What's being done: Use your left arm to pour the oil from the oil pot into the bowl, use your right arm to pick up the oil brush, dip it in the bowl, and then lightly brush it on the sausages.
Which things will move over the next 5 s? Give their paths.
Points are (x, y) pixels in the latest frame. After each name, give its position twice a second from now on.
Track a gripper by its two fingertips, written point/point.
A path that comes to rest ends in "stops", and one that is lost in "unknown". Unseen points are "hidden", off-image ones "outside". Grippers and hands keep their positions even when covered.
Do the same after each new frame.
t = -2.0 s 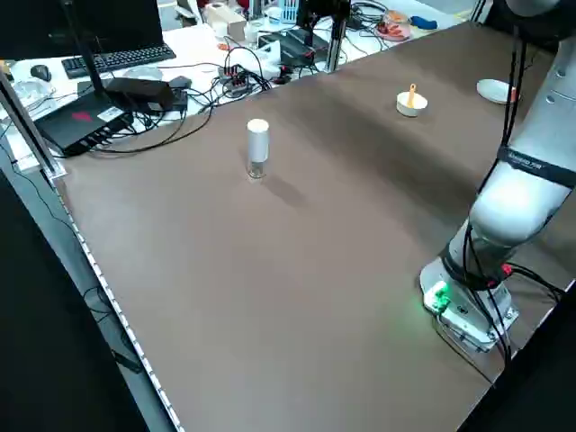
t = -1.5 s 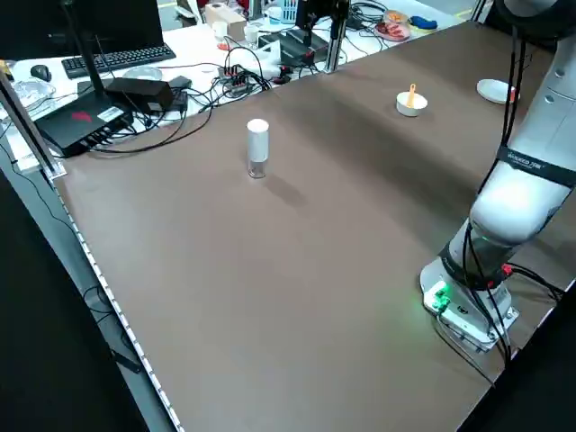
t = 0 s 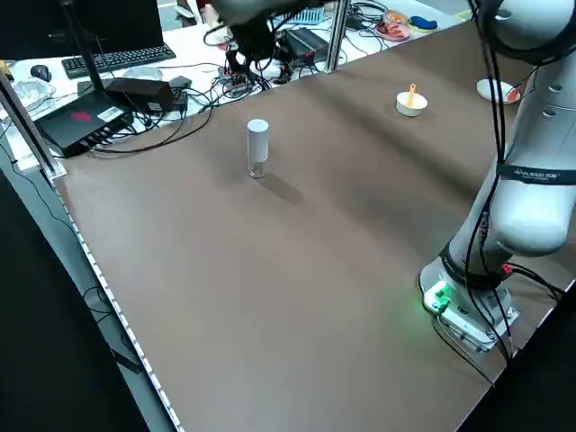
left gripper: (251, 84)/(284, 75) (261, 73)/(292, 71) (271, 62)/(300, 67) (263, 73)/(291, 80) (252, 89)/(279, 96) (251, 99)/(278, 107) (250, 110)/(277, 119) (248, 123)/(275, 132) (247, 131)/(274, 140) (247, 134)/(272, 143) (249, 135)/(268, 141)

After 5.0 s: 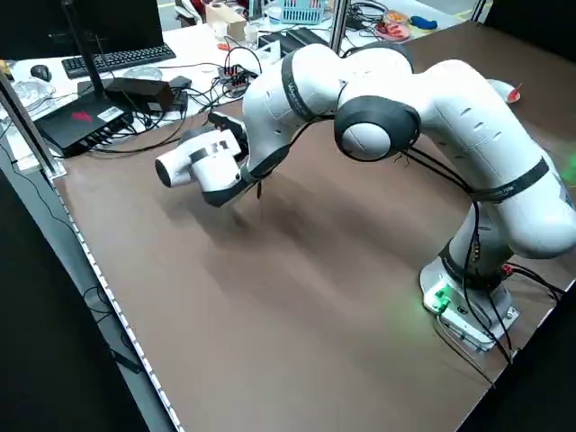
white and clear oil bottle: hidden (266, 146) (277, 134) (293, 117) (310, 100) (340, 97) (371, 94) (379, 96) (388, 98) (395, 100) (397, 103)
left gripper: (249, 135)/(268, 141) (257, 132)/(276, 139) (271, 120)/(290, 126) (288, 103)/(307, 108) (306, 85)/(324, 91) (337, 83)/(355, 90) (368, 80)/(385, 88) (377, 82)/(394, 91) (387, 85)/(403, 95) (395, 87)/(410, 98) (397, 88)/(411, 99)

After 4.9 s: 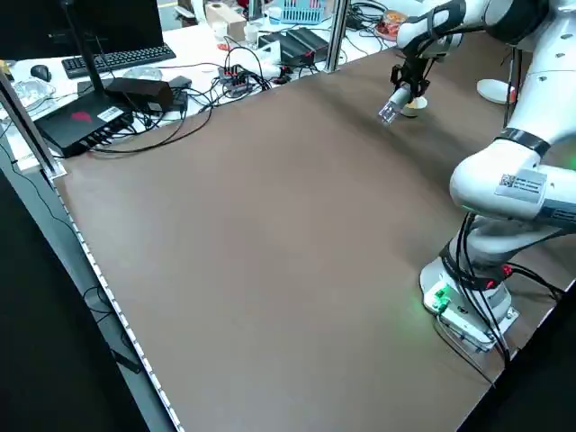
white and clear oil bottle: (397, 103) (397, 104) (398, 105) (377, 97) (355, 89) (333, 85) (305, 96) (288, 103) (283, 109) (279, 116) (276, 122)
left gripper: (397, 88)/(411, 99) (397, 90)/(412, 100) (398, 91)/(412, 102) (375, 83)/(390, 92) (351, 75)/(368, 83) (327, 72)/(345, 78) (298, 83)/(316, 88) (280, 92)/(299, 97) (274, 98)/(293, 103) (271, 104)/(290, 109) (268, 110)/(287, 115)

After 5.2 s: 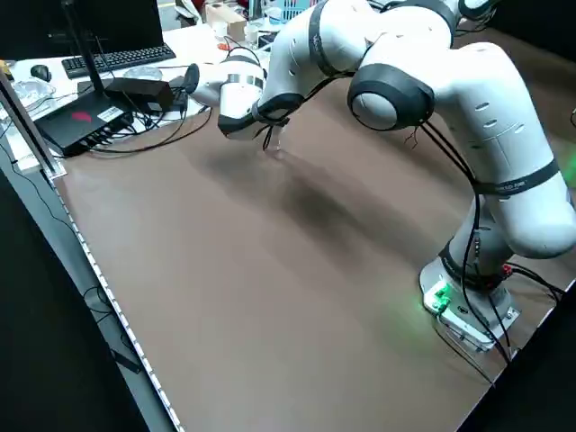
orange-handled oil brush: hidden hidden hidden hidden (411, 97) (411, 97) (411, 97) (412, 97) (412, 94) (412, 91) (438, 79)
left gripper: (266, 112)/(285, 118) (266, 113)/(286, 119) (265, 114)/(287, 121) (262, 112)/(289, 120) (257, 94)/(282, 102) (272, 74)/(299, 80) (295, 54)/(325, 59) (298, 56)/(330, 57) (305, 64)/(337, 61) (314, 72)/(346, 67) (315, 62)/(345, 58)
right gripper: (422, 68)/(429, 76) (415, 76)/(422, 84) (409, 83)/(416, 91) (408, 84)/(415, 92) (409, 86)/(414, 90) (409, 87)/(413, 90) (409, 87)/(413, 90) (409, 87)/(412, 90) (408, 84)/(411, 87) (407, 80)/(410, 83) (432, 68)/(436, 71)

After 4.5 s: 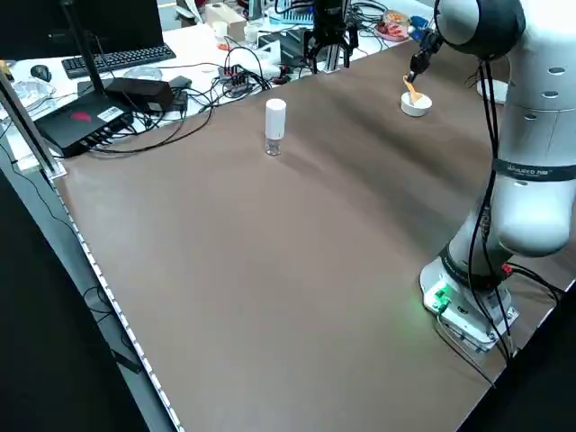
orange-handled oil brush: (412, 91) (440, 78) (468, 66) (494, 55) (497, 67) (500, 78) (502, 82) (503, 77) (503, 74) (501, 80) (499, 87)
left gripper: (314, 73)/(347, 67) (315, 62)/(345, 57) (315, 50)/(344, 47) (316, 40)/(343, 37) (321, 40)/(349, 35) (326, 40)/(354, 33) stops
right gripper: (407, 80)/(410, 83) (434, 67)/(437, 70) (461, 54)/(464, 57) (486, 43)/(490, 46) (490, 56)/(494, 58) (494, 68)/(497, 70) (495, 71)/(498, 73) (496, 66)/(500, 68) (496, 64)/(500, 66) (494, 71)/(497, 73) (491, 78)/(495, 80)

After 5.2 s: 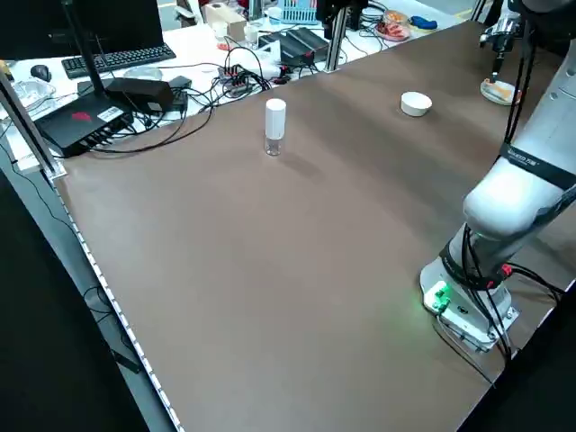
orange-handled oil brush: (499, 89) (502, 82) (505, 76) (474, 70) (442, 70) (422, 83) (420, 88) (418, 93) (417, 97) stops
right gripper: (491, 81)/(494, 83) (493, 74)/(497, 76) (496, 67)/(500, 68) (468, 60)/(471, 62) (439, 59)/(442, 61) (425, 70)/(428, 73) (422, 71)/(426, 75) (420, 71)/(425, 76) (418, 70)/(425, 77) (447, 49)/(456, 54) (464, 37)/(474, 41)

